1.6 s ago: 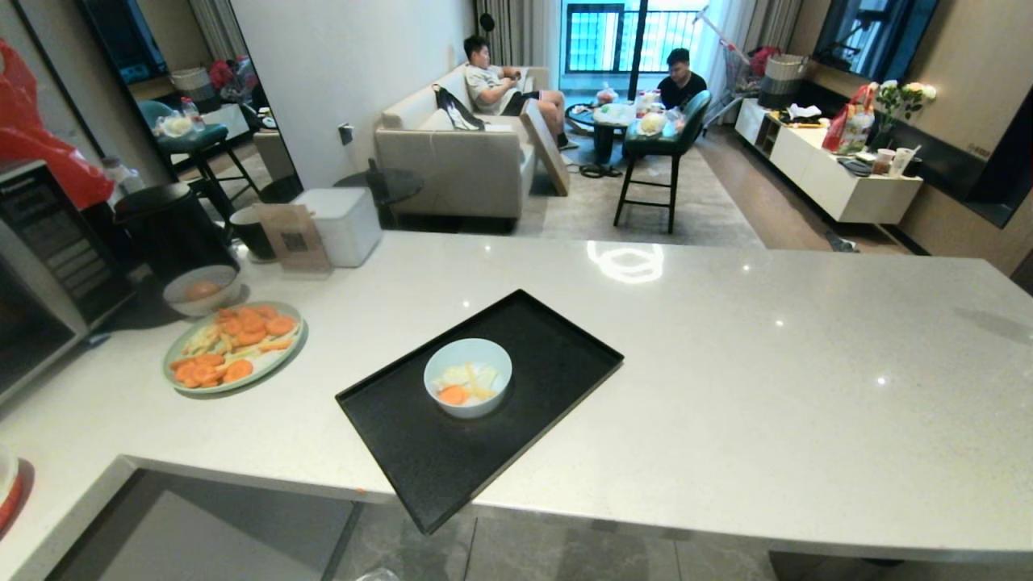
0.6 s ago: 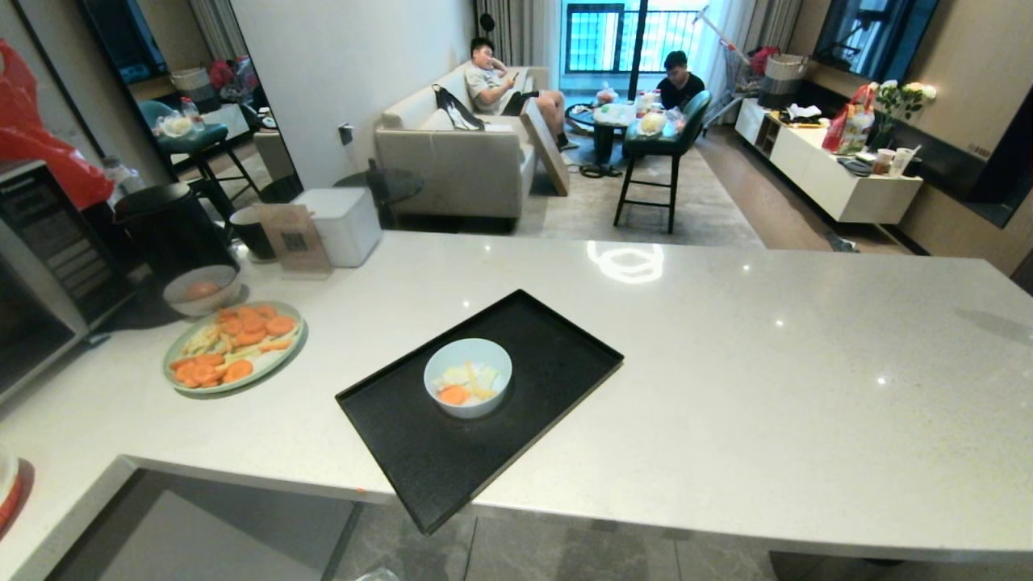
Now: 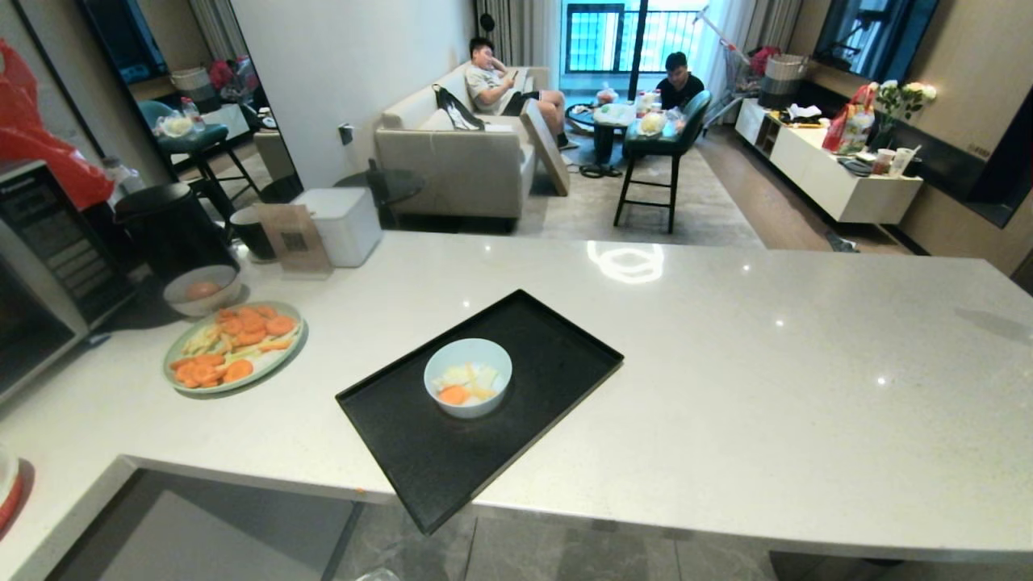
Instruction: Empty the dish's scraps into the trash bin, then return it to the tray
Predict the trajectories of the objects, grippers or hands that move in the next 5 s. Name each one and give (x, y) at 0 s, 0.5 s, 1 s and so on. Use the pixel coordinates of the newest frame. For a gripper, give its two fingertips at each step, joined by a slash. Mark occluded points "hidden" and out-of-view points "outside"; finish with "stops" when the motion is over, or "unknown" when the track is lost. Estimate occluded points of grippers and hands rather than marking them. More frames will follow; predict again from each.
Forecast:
robot's left gripper: outside (20, 468)/(23, 469) (159, 386)/(162, 387) (304, 343)/(306, 344) (388, 341)/(390, 341) (410, 334)/(440, 352) (424, 317)/(465, 350) (415, 321)/(455, 363) (416, 327)/(456, 371) (411, 340)/(448, 387) (412, 337)/(450, 385)

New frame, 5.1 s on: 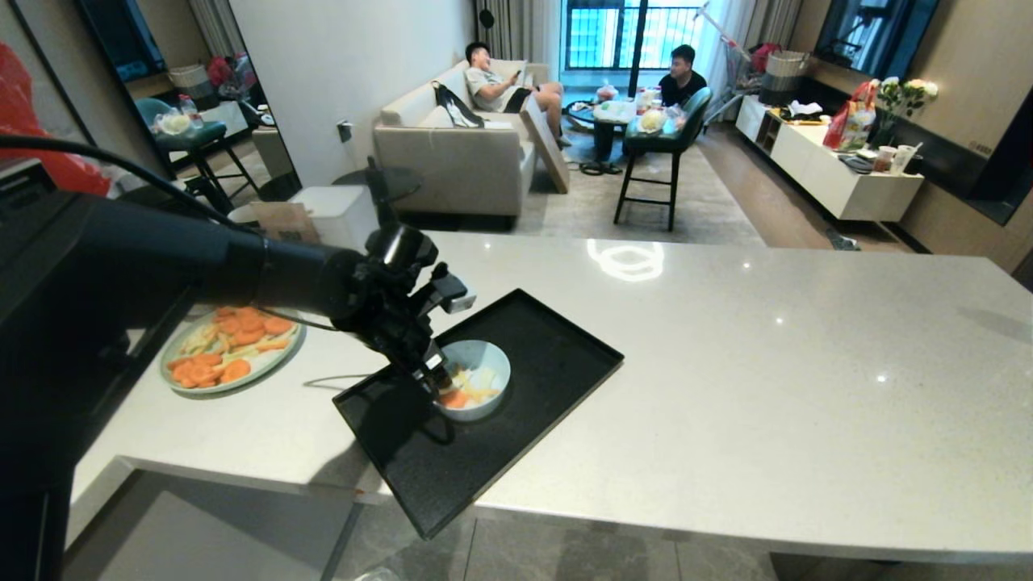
light blue bowl with vegetable scraps: (467, 381) (467, 381) (467, 381) (463, 380) (457, 378) (458, 379) (449, 386) (421, 399) (385, 407) (294, 421) (182, 478)
robot's left gripper: (414, 336)/(452, 384) (427, 332)/(464, 381) (429, 333)/(458, 373) (439, 354)/(441, 357) (431, 365)/(433, 368) (432, 361)/(434, 363) (432, 358)/(434, 360) (401, 366)/(402, 368) (361, 381)/(363, 383) (272, 382)/(275, 382) (108, 471)/(112, 471)

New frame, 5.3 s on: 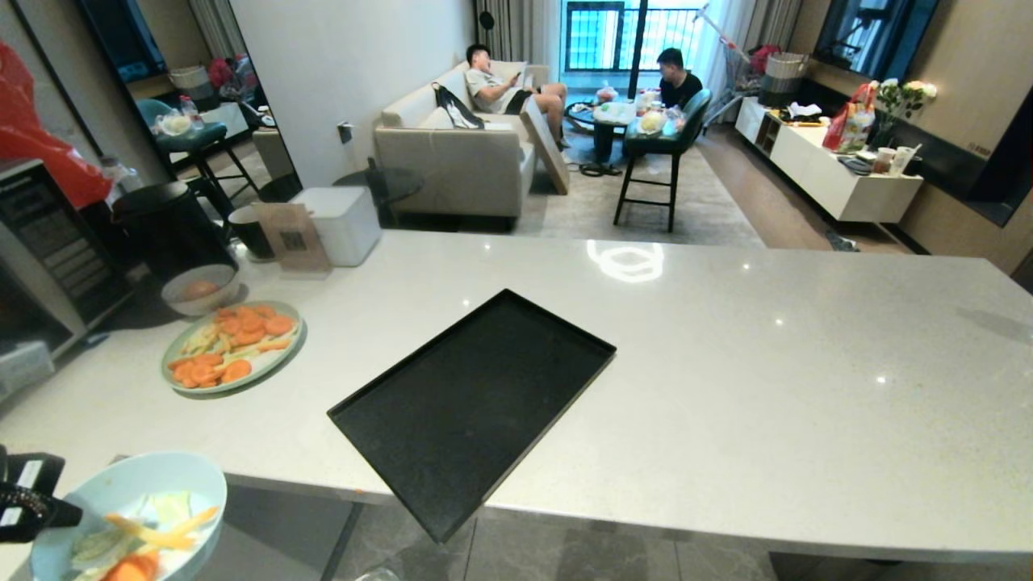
light blue bowl with vegetable scraps: (129, 526) (130, 576) (141, 579) (150, 579) (152, 579) (155, 579) stops
black rectangular tray: (470, 405) (470, 405) (470, 405) (470, 405) (470, 405) (470, 405) (468, 397) (463, 374) (456, 337) (445, 294) (437, 261)
robot's left gripper: (71, 521)/(75, 521) outside outside outside outside outside outside outside outside stops

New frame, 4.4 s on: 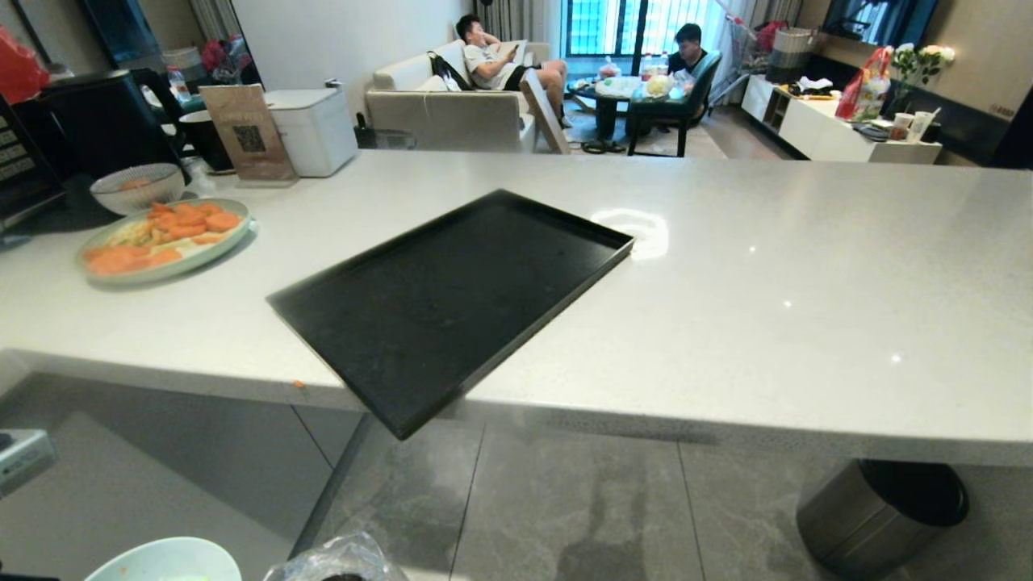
black rectangular tray: (447, 300) (438, 267) (430, 234) (423, 208) (423, 208) (423, 208) (423, 208) (434, 187) (450, 157) (455, 149) (455, 149)

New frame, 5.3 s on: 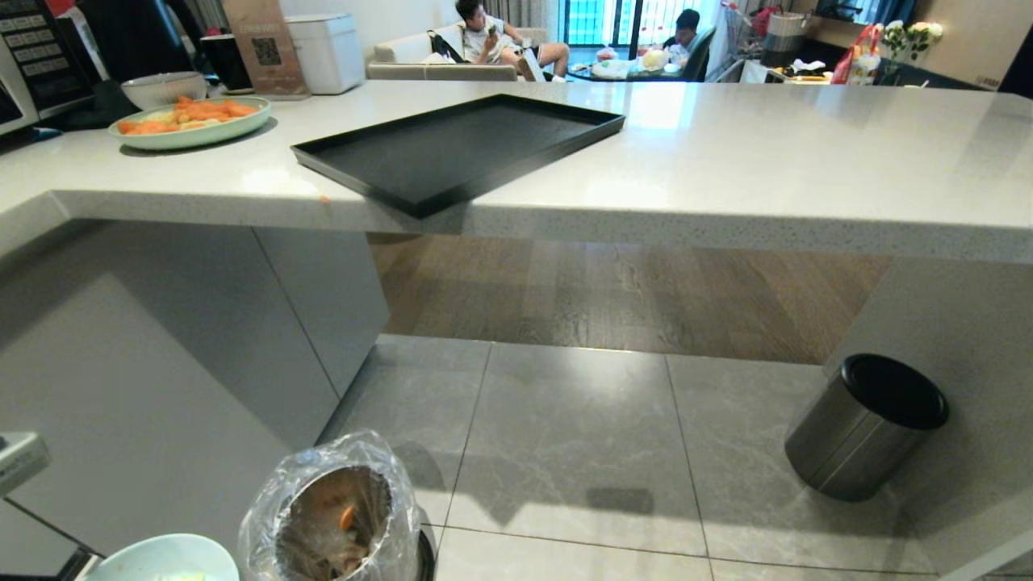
black rectangular tray: (455, 149) (456, 149) (457, 149) (497, 148) (671, 147) (741, 151) (756, 152) (757, 152) (754, 151) (747, 150) (727, 150)

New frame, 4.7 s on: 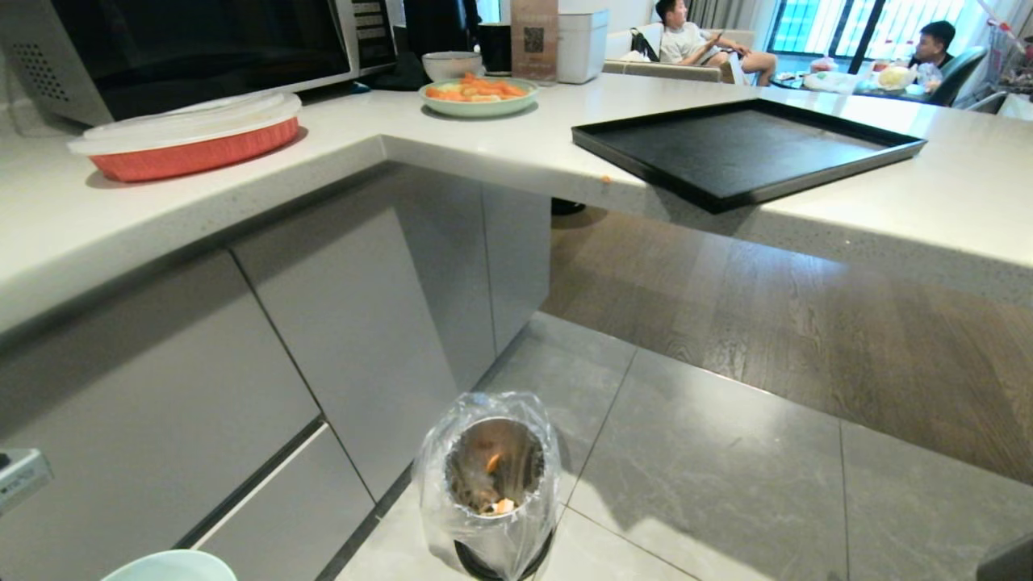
black rectangular tray: (744, 150) (712, 150) (679, 149) (649, 149) (647, 145) (631, 123) stops

